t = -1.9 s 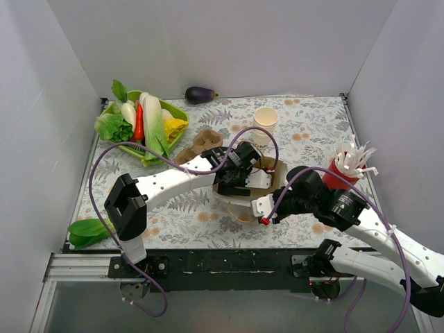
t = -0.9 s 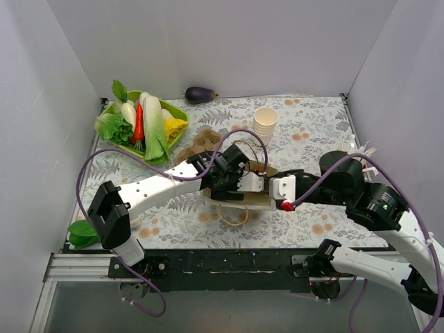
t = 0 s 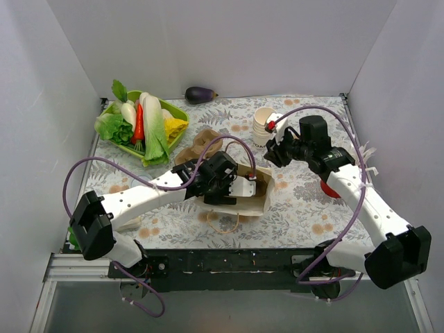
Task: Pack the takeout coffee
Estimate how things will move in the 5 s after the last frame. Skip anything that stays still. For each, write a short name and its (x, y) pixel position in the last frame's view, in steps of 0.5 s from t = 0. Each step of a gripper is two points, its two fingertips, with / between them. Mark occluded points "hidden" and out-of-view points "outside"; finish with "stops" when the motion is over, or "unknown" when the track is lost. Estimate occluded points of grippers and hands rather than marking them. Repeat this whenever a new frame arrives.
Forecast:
brown paper bag: (237, 190) (234, 191) (234, 185) (236, 179) (241, 175) (248, 175) (251, 178) stops
robot's left gripper: (218, 173)/(217, 193) (215, 172)/(215, 193) (216, 164)/(217, 186) (221, 162)/(222, 183) (229, 162)/(228, 183) (237, 159)/(238, 180) (236, 163)/(239, 183) (235, 165)/(239, 185) stops
robot's right gripper: (264, 155)/(269, 149) (259, 166)/(263, 162) (259, 174)/(263, 171) (261, 178)/(266, 176) (265, 181)/(269, 177) (274, 177)/(279, 173) (281, 169)/(287, 163) (284, 167)/(291, 160) (286, 169)/(293, 162) stops

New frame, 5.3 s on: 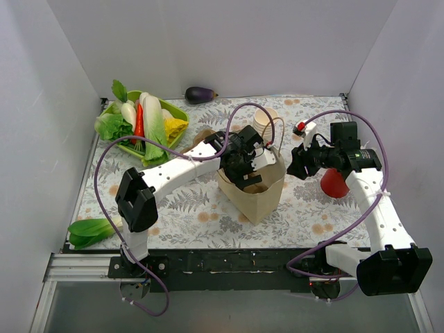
brown paper bag: (251, 182) (249, 186) (246, 191) (267, 185) (275, 180) (285, 175) stops
coffee cup with white lid: hidden hidden hidden (261, 180) (262, 175) hidden (272, 171) stops
robot's left gripper: (231, 166)/(238, 187) (233, 164)/(242, 187) (242, 157)/(253, 181) (249, 148)/(260, 173) (257, 135)/(269, 161) (230, 91)/(250, 115) (228, 90)/(248, 113) (231, 94)/(251, 117) (226, 93)/(246, 117) (224, 100)/(242, 124) (222, 101)/(241, 125)
robot's right gripper: (287, 171)/(294, 163) (286, 170)/(293, 163) (288, 166)/(295, 158) (289, 165)/(296, 158) (292, 160)/(301, 152) (314, 132)/(325, 125) (342, 138)/(350, 135) (371, 144)/(379, 143) (366, 142)/(377, 142) (364, 141)/(375, 142) (363, 139)/(371, 140)

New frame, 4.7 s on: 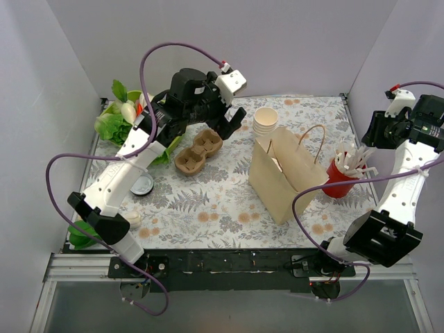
white wrapped straw: (357, 160) (357, 160) (357, 160) (357, 160) (358, 158) (368, 142) (356, 110) (328, 113) hidden hidden hidden
robot's left gripper: (223, 101)/(241, 125) (223, 101)/(241, 125) (218, 102)/(236, 128) (218, 104)/(236, 129) (219, 105)/(237, 130) (222, 104)/(240, 129) (221, 101)/(240, 125) (217, 101)/(236, 122) (214, 106)/(233, 127) (210, 100)/(232, 119) (194, 91)/(218, 106)
robot's right gripper: (364, 140)/(373, 140) (361, 139)/(369, 140) (363, 139)/(371, 139) (365, 141)/(372, 141) (366, 142)/(367, 143) (381, 122)/(381, 122) (383, 86)/(383, 86) (350, 92)/(350, 92) (334, 130)/(341, 125) (345, 107)/(369, 99) (333, 103)/(359, 103)

